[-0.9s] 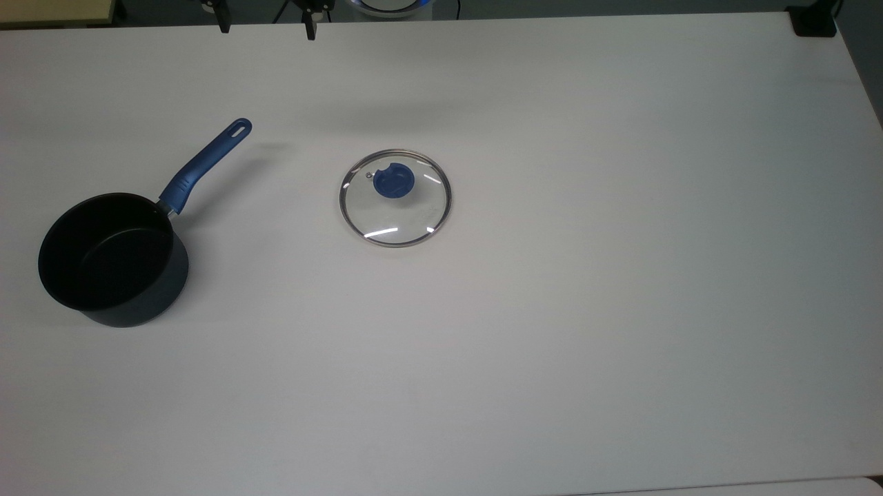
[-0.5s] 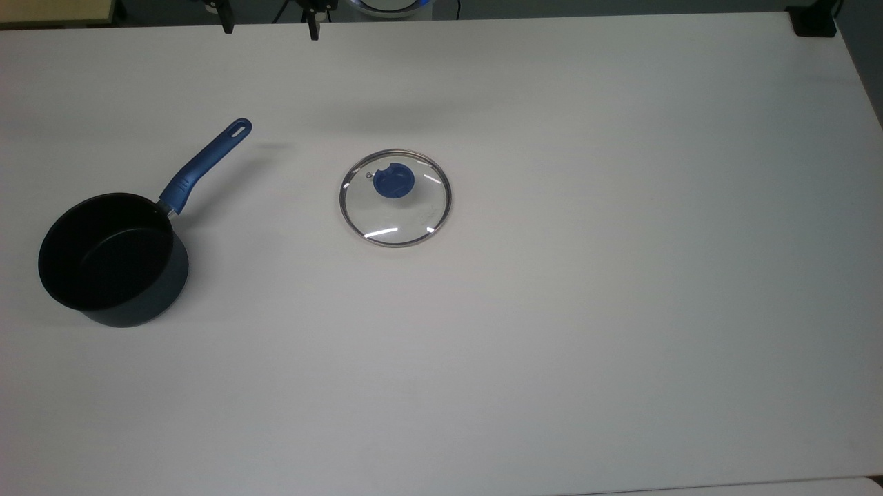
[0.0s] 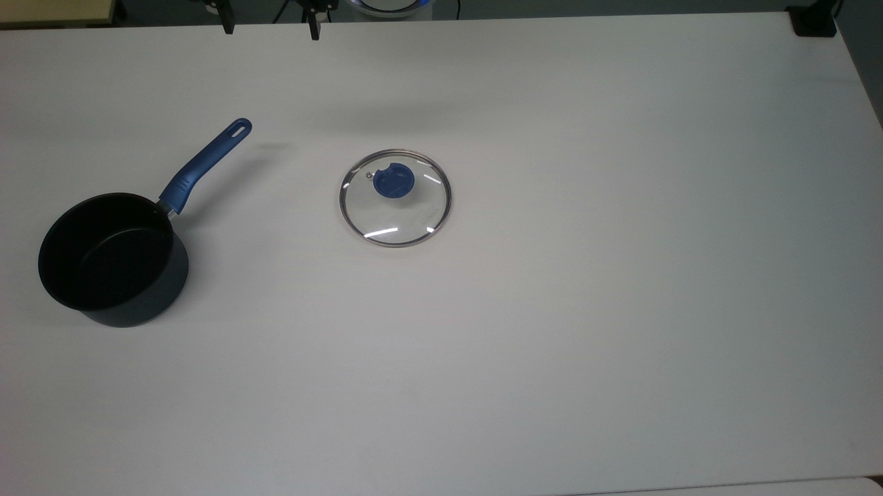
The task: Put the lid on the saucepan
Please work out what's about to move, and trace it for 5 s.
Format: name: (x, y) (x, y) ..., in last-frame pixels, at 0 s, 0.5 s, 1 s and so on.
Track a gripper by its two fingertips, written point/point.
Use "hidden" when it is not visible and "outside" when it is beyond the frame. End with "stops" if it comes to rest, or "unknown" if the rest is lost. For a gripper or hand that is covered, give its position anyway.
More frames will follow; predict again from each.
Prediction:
glass lid with blue knob: (395, 197) (395, 197) (395, 197) (395, 197) (397, 191) (397, 189) (394, 189) (397, 189) (343, 175) (218, 177) (89, 248)
robot gripper: (229, 32)/(315, 39) (263, 44)/(343, 32) (355, 123)/(422, 108) (372, 189)/(430, 178) (380, 203)/(420, 197) (370, 187)/(423, 180) (365, 183)/(417, 176) (371, 181)/(418, 175) (311, 157)/(365, 155) (177, 148)/(241, 150) (53, 227)/(111, 228)

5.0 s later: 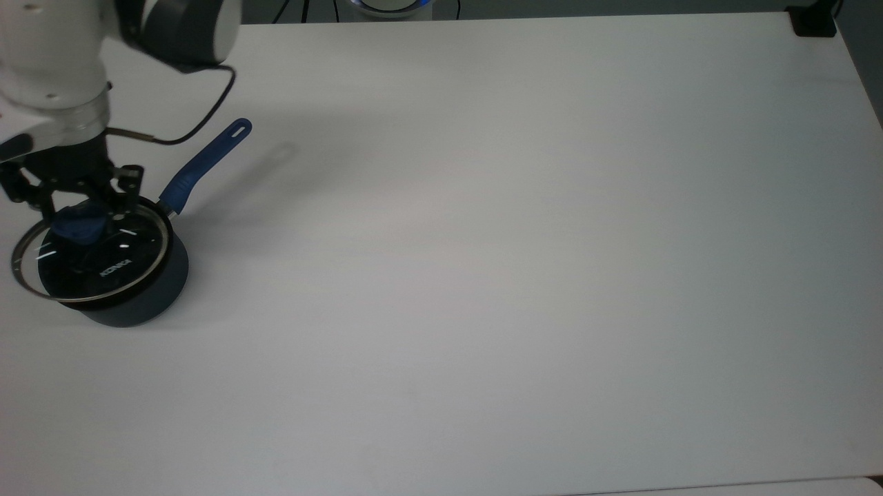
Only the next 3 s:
glass lid with blue knob: (90, 248) (83, 244) (102, 237) (111, 234) stops
robot gripper: (54, 227)/(112, 229) (44, 221)/(101, 225) (62, 219)/(115, 221) (66, 220)/(122, 222) (64, 175)/(149, 176) (146, 77)/(229, 90) outside

